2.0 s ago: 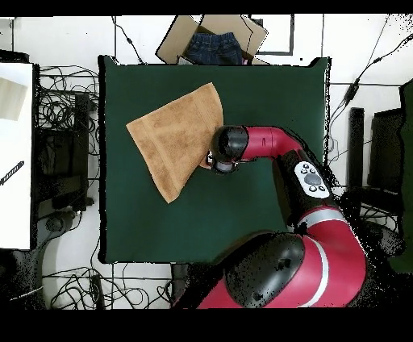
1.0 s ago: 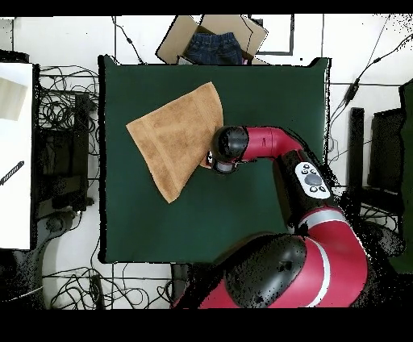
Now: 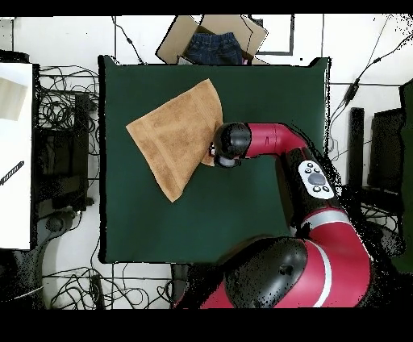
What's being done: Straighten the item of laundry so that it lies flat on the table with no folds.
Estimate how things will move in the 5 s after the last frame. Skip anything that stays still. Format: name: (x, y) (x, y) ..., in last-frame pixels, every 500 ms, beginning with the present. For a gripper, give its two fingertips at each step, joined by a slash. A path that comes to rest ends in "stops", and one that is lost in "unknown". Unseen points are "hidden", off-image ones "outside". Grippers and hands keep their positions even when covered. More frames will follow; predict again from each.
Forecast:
tan towel: (179, 136) (179, 136) (179, 136) (179, 136) (179, 136) (179, 136) (179, 136) (178, 134) (176, 130) (174, 127) (173, 127)
gripper: (217, 153)/(229, 155) (217, 151)/(229, 153) (217, 152)/(229, 153) (217, 151)/(228, 152) (217, 151)/(228, 152) (217, 151)/(228, 153) (216, 151)/(228, 152) (214, 149)/(225, 151) (206, 140)/(218, 142) (205, 137)/(214, 139) (205, 136)/(205, 136)

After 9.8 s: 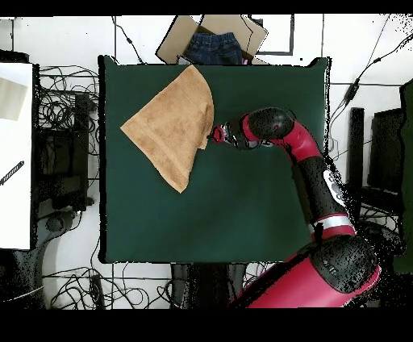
gripper: (209, 136)/(209, 136) (209, 136)/(209, 136) (206, 135)/(206, 135) (217, 139)/(217, 139) (241, 139)/(241, 139) (243, 143)/(243, 143) (231, 141)/(231, 141) (219, 140)/(219, 140) (215, 137)/(215, 137) (209, 136)/(209, 136) (194, 142)/(194, 142)

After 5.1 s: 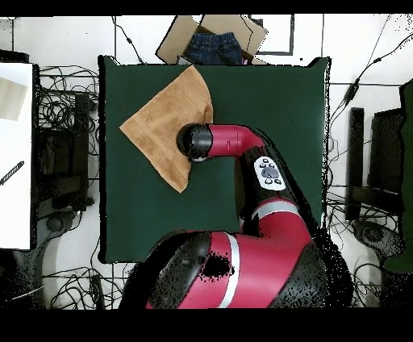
gripper: (194, 141)/(194, 141) (195, 139)/(195, 139) (195, 139)/(195, 139) (195, 139)/(195, 139) (195, 139)/(195, 139) (196, 139)/(196, 139) (198, 139)/(198, 139) (198, 139)/(198, 139) (201, 139)/(201, 139) (210, 140)/(210, 140) (219, 140)/(219, 140)

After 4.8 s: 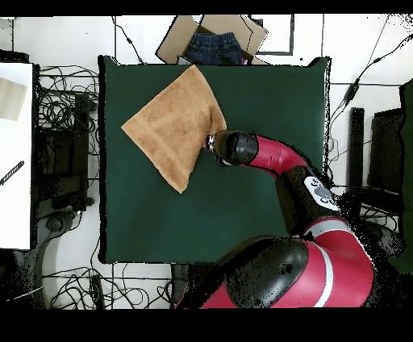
tan towel: (177, 126) (182, 126) (186, 127) (189, 127) (191, 128) (194, 129) (196, 131) (200, 132) stops
gripper: (215, 140)/(215, 140) (224, 140)/(224, 140) (231, 141)/(231, 141) (234, 140)/(234, 140) (237, 141)/(237, 141) (239, 142)/(239, 142) (244, 148)/(244, 148) (258, 158)/(258, 158) (278, 164)/(278, 164) (286, 159)/(286, 159) (260, 143)/(260, 143)

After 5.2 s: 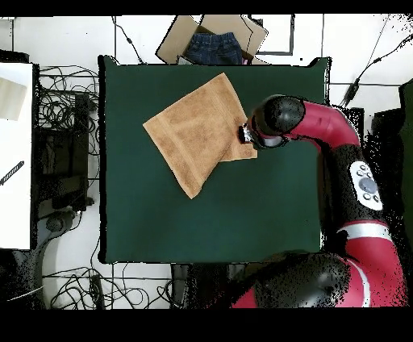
gripper: (247, 138)/(247, 138) (227, 132)/(227, 132) (230, 133)/(230, 133) (228, 134)/(228, 134) (233, 132)/(233, 132) (233, 131)/(233, 131) (224, 133)/(224, 133) (214, 136)/(214, 136) (227, 139)/(227, 139) (240, 139)/(240, 139) (233, 142)/(233, 142)

